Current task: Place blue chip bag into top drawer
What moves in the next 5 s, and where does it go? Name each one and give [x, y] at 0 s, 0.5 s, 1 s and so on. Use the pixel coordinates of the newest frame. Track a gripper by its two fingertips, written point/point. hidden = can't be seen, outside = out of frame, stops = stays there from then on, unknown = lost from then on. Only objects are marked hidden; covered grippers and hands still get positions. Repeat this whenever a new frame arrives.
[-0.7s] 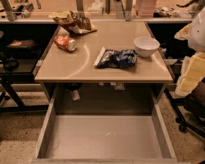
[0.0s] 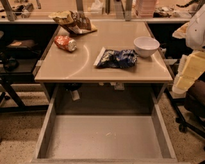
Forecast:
robot gripper with yellow fingers: [177, 91]/[173, 35] [167, 88]/[165, 32] [156, 83]/[157, 29] [151, 81]/[151, 30] [139, 80]/[139, 32] [125, 79]/[125, 34] [114, 78]/[111, 37] [117, 76]/[115, 39] [118, 76]/[115, 41] [117, 74]/[115, 43] [115, 67]/[114, 48]

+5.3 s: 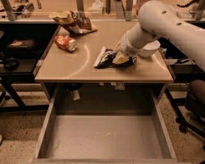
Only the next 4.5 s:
blue chip bag: [116, 58] [115, 58] [117, 59] [122, 75] [127, 92] [129, 105] [122, 111] [116, 117] [111, 118] [111, 118]
robot gripper with yellow fingers: [113, 62]/[113, 51] [113, 62]/[114, 52] [115, 63]/[115, 53] [121, 79]/[121, 70] [126, 96]/[127, 86] [128, 109]/[129, 99] [122, 115]/[123, 107] [115, 121]/[116, 114] [110, 122]/[111, 114] [110, 122]/[111, 115]

